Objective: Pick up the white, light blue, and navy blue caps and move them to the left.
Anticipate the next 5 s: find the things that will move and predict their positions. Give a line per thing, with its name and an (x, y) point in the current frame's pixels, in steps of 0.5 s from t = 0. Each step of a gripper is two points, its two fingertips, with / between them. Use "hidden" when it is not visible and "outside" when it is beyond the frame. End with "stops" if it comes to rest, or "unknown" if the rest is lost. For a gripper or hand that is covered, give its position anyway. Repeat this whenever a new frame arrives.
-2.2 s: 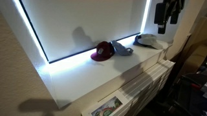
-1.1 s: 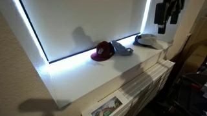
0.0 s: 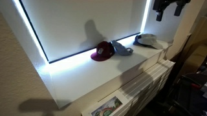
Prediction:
gripper: (175, 16)/(159, 20) (192, 24)/(174, 26) (190, 17)/(172, 16) (194, 17)/(179, 14) (190, 22)/(176, 19) (177, 24)/(169, 19) (174, 28)/(167, 22) (163, 29)/(158, 24) (157, 32)/(152, 27) (156, 37)/(149, 33) (155, 40)/(148, 37)

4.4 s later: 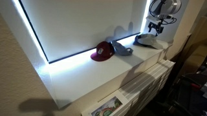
white cap: (149, 41) (149, 41) (149, 41) (149, 42) (145, 35) (139, 28) (131, 18) (115, 17) (104, 26) (94, 38) (84, 49)
gripper: (156, 36)/(150, 32) (155, 38)/(149, 35) (154, 42)/(147, 39) (153, 42)/(149, 40) (151, 37)/(150, 37) (142, 24)/(141, 24) (131, 10)/(130, 10) (112, 4)/(112, 4) (98, 18)/(98, 18) (93, 28)/(93, 28) (82, 37)/(82, 37)

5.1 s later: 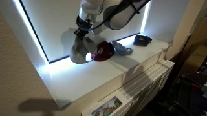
white cap: (83, 51) (87, 62) (88, 65) stops
gripper: (81, 38)/(81, 39) (83, 40)/(81, 42) (87, 35)/(82, 39) (115, 29)/(107, 32) (133, 31)/(124, 32) (148, 31)/(139, 30) (155, 33)/(146, 31) (154, 28)/(146, 23) (146, 33)/(141, 28) (145, 34)/(141, 28) (144, 38)/(141, 33)

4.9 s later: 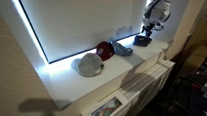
navy blue cap: (142, 41) (142, 41) (142, 41) (142, 41) (142, 41) (142, 40) (141, 39) (139, 32) (126, 23) (109, 25) (97, 33)
gripper: (145, 38)/(142, 33) (145, 37)/(143, 32) (146, 39)/(145, 34) (145, 42)/(144, 38) (146, 41)/(146, 37) (145, 42)/(145, 39) (145, 40)/(145, 39) (142, 31)/(142, 30) (130, 19)/(129, 19) (110, 19)/(110, 18) (97, 25)/(97, 25)

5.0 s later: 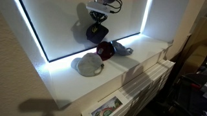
navy blue cap: (97, 33) (93, 39) (88, 42) (82, 44) (83, 50) (87, 55) stops
gripper: (97, 25)/(97, 25) (92, 30)/(92, 30) (88, 36)/(88, 36) (81, 38)/(81, 38) (81, 31)/(80, 31) (93, 33)/(89, 33) (96, 31)/(89, 31) (108, 29)/(98, 28) (113, 29)/(103, 28) (124, 39)/(115, 38) (122, 38)/(114, 37)

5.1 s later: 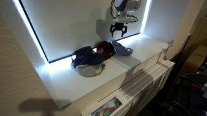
light blue cap: (122, 49) (122, 49) (122, 49) (123, 50) (123, 49) (118, 41) (106, 23) (92, 17) (78, 23) (70, 32) (63, 56)
gripper: (121, 37)/(113, 37) (121, 37)/(113, 37) (122, 45)/(114, 45) (120, 46)/(115, 46) (118, 46)/(117, 46) (116, 35)/(115, 35) (104, 13)/(103, 13) (86, 6)/(84, 6) (71, 13)/(70, 12) (66, 22)/(64, 22) (68, 30)/(62, 31)

